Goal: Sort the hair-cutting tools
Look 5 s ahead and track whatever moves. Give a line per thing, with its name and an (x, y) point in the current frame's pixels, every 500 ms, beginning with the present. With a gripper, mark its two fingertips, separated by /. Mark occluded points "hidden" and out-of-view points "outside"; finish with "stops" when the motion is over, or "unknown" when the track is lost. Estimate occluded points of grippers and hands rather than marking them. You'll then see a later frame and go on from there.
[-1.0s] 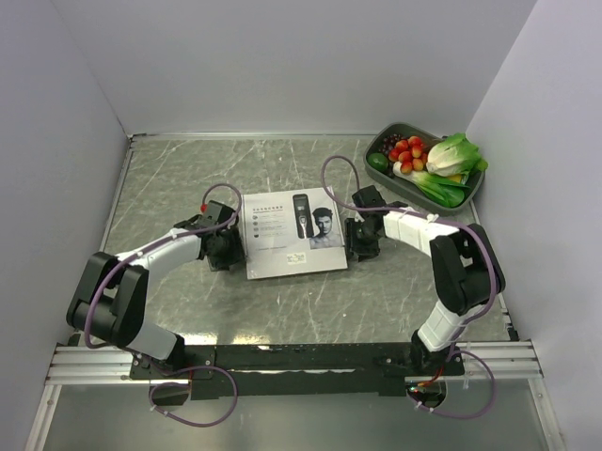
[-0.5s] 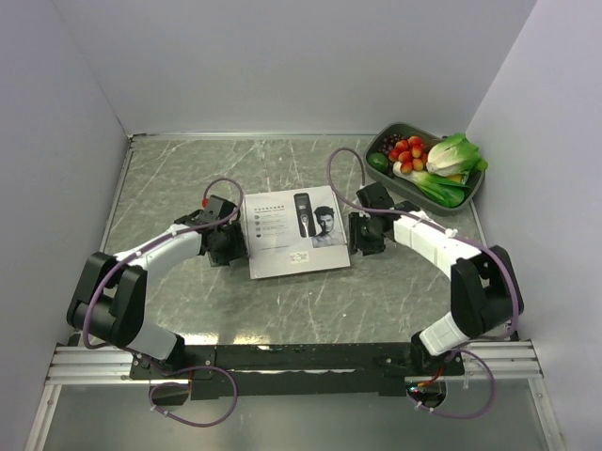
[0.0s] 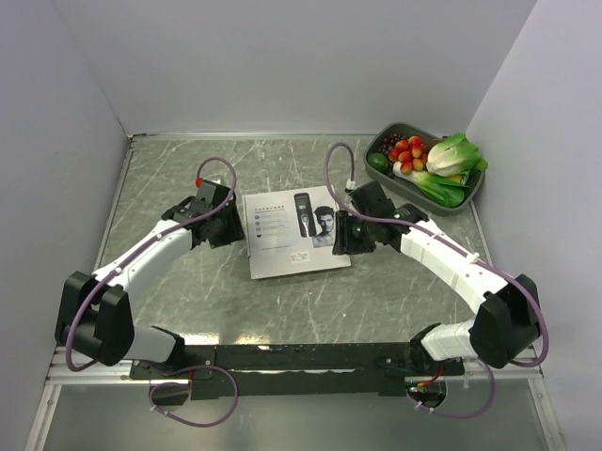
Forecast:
white hair clipper box: (295, 231) (295, 231) (295, 231) (295, 231) (294, 239) (294, 238) (293, 233) (293, 232) (302, 237) (307, 241) (307, 243)
robot's left gripper: (230, 242)/(244, 237) (242, 197)/(247, 195) (268, 164)/(268, 164) (292, 187)/(292, 187) (290, 200)/(290, 200) (288, 200)/(288, 200) (287, 197)/(287, 197) (287, 196)/(287, 196) (294, 202)/(294, 202) (296, 206)/(296, 206) (288, 209)/(294, 208)
robot's right gripper: (334, 252)/(347, 252) (314, 265)/(326, 264) (306, 276)/(318, 274) (302, 280)/(314, 277) (300, 282)/(312, 280) (300, 282)/(313, 279) (298, 274)/(311, 270) (296, 267)/(309, 263) (309, 272)/(322, 266) (316, 271)/(330, 265) (313, 258)/(335, 249)

